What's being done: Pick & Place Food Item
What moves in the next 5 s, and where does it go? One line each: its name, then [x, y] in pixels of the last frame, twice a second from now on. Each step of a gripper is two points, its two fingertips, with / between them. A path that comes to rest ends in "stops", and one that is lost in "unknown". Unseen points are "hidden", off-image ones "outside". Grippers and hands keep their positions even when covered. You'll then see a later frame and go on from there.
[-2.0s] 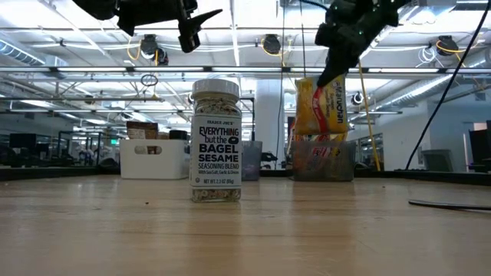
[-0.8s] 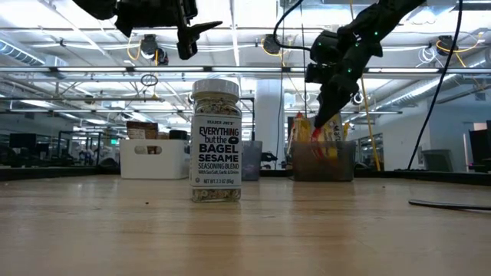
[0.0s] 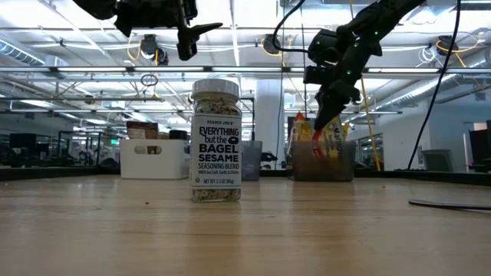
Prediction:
robot's left gripper: [221, 23]/outside [222, 22]/outside [223, 23]/outside [233, 23]/outside [204, 6]/outside [187, 7]/outside [210, 34]/[207, 2] [214, 60]/[214, 24] [225, 71]/[231, 42] [218, 86]/[231, 52] [219, 68]/[237, 9]
robot's right gripper: [316, 128]/[316, 128] [317, 127]/[316, 127] [303, 66]/[306, 72] outside/[291, 12] outside/[299, 6] outside/[280, 33] [274, 13]/[273, 44] [294, 28]/[292, 56] [300, 23]/[297, 52] [299, 21]/[297, 49] [329, 1]/[322, 28]

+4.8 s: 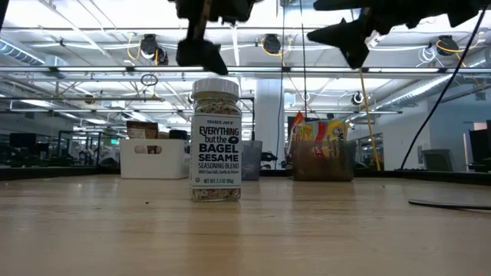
bagel seasoning jar: [216, 140] [216, 140] [216, 140] [216, 140] [215, 139] [210, 121] [203, 75] [190, 39] [169, 49] [162, 94] [164, 117]
robot's left gripper: [223, 74]/[241, 18] [209, 79]/[232, 25] [199, 110]/[221, 70] [203, 132]/[224, 104] [208, 132]/[224, 110] [203, 128]/[213, 110] [186, 80]/[190, 70] [184, 30]/[192, 21] [170, 39]/[180, 34] [159, 92]/[170, 91] [161, 109]/[169, 109]
robot's right gripper: [312, 10]/[308, 37] outside/[331, 23] [339, 5]/[331, 32] [340, 7]/[332, 34] [340, 7]/[332, 34] [340, 8]/[332, 34] [341, 9]/[332, 35] [340, 8]/[333, 35] [332, 18]/[329, 42] [323, 31]/[326, 50] [315, 46]/[322, 62]

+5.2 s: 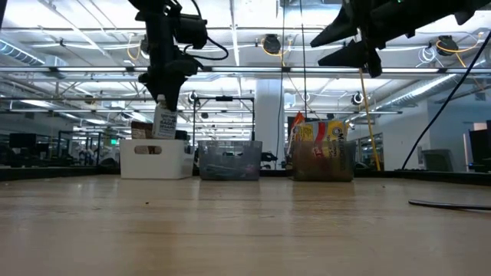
bagel seasoning jar: [165, 121] [166, 133] [166, 138] [166, 141] [168, 145] [165, 152] stops
robot's left gripper: [164, 112]/[172, 111] [165, 125]/[173, 123] [166, 134]/[176, 132] [167, 134]/[176, 132] [169, 136]/[179, 134] [162, 146]/[172, 144] [160, 149]/[173, 147] [161, 147]/[176, 144] [173, 112]/[186, 106] outside outside
robot's right gripper: [311, 46]/[319, 63] [308, 53]/[316, 68] [308, 53]/[316, 68] [308, 53]/[316, 68] [308, 53]/[316, 68] [308, 53]/[316, 68] [309, 55]/[316, 70] stops

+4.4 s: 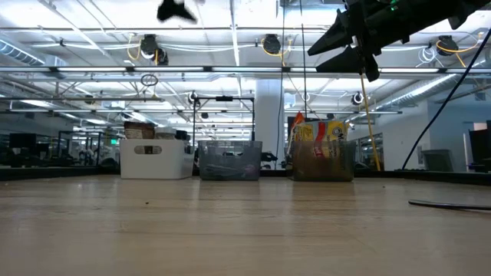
metal spoon: [474, 207] [474, 207] [474, 207] [474, 207] [474, 207] [474, 207] [474, 207] [474, 207] [474, 207] [472, 185] [468, 140]
robot's left gripper: [196, 26]/[203, 5] outside outside outside outside outside outside outside outside outside outside
robot's right gripper: [309, 55]/[316, 69] [308, 56]/[316, 71] [305, 56]/[312, 76] [359, 5]/[358, 46] outside outside outside outside outside outside outside

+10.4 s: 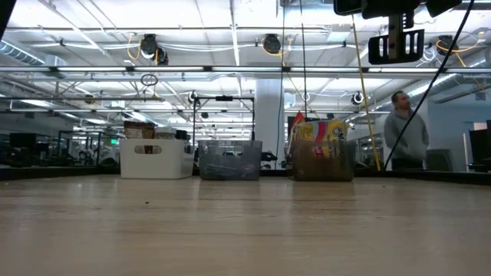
metal spoon: hidden hidden hidden hidden hidden hidden [255, 13] [247, 52] [239, 90] [232, 123] [232, 133]
robot's left gripper: outside outside outside outside outside outside [235, 16]/[235, 16] [228, 49]/[228, 49] [242, 95]/[242, 95] [233, 125]/[233, 125] [231, 129]/[231, 129]
robot's right gripper: outside outside outside outside outside outside/[340, 4] outside outside/[333, 20] outside/[328, 30] [325, 11]/[326, 38] [325, 10]/[325, 38]

